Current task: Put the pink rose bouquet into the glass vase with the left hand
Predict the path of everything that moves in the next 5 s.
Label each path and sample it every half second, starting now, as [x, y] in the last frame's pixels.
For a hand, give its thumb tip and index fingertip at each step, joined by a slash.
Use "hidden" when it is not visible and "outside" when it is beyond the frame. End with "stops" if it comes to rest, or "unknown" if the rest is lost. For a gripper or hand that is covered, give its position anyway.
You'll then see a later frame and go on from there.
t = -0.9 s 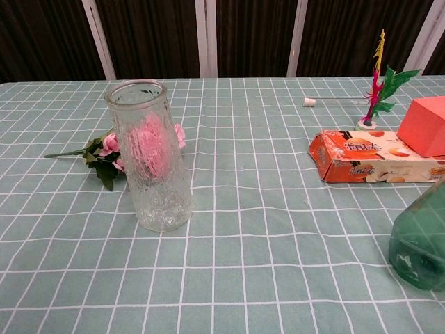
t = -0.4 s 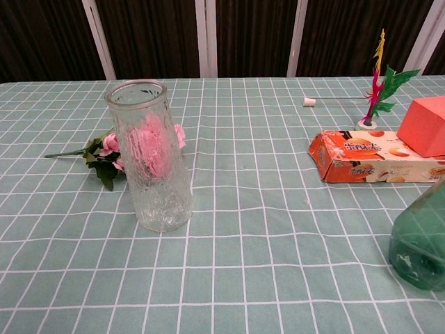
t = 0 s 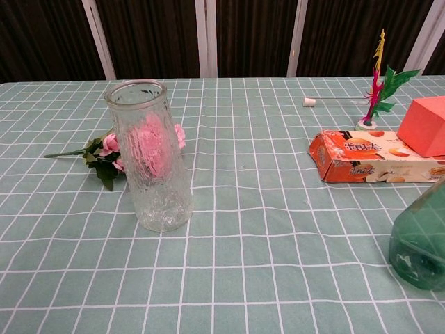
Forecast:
pink rose bouquet: [127, 148] [127, 148] [127, 148] [127, 148] [127, 148] [128, 149] [129, 152] [119, 143] [71, 77] [21, 11] [40, 3]
left robot hand: outside outside [40, 152]/[79, 94] [85, 163]/[122, 108] [112, 172]/[142, 122] [124, 175]/[148, 134] [129, 179]/[145, 145] [125, 175]/[136, 141] [65, 103]/[80, 68] outside outside

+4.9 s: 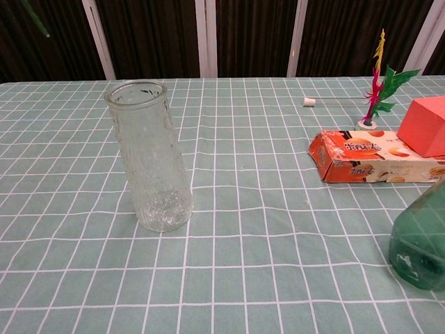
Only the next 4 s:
pink rose bouquet: [26, 3] [95, 3] [106, 9] [117, 20] [134, 45] [142, 53] stops
left robot hand: outside outside outside outside [146, 33]/[143, 19] [119, 26]/[122, 11] outside outside outside

